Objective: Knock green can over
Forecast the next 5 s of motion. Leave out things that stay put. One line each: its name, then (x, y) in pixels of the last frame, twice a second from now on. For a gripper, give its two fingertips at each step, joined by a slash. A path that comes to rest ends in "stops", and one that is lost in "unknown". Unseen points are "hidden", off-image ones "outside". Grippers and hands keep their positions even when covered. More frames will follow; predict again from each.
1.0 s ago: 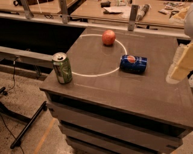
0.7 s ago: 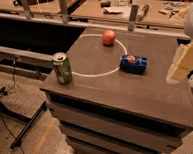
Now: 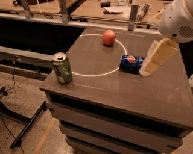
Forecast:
green can: (62, 68) (62, 68) (62, 68) (62, 68) (62, 68) (62, 68) (62, 68) (62, 68) (62, 68) (63, 66) (64, 61)
robot gripper: (144, 72)/(150, 21) (116, 65)/(129, 22) (91, 57)/(110, 21) (78, 53)/(99, 18) (68, 57)/(89, 23) (59, 64)/(80, 31) (54, 70)/(74, 38) (51, 72)/(68, 44) (51, 66)/(60, 51) (51, 64)/(59, 50) (52, 59)/(60, 45)

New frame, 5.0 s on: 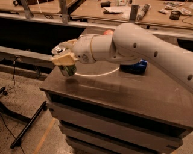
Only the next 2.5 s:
green can: (64, 61) (69, 59) (80, 60) (87, 62) (92, 64) (95, 69)
robot gripper: (52, 59)/(60, 45) (57, 58)/(63, 44) (65, 60)/(70, 47) (72, 64)/(77, 49) (78, 66)/(82, 52) (81, 72)/(85, 57)

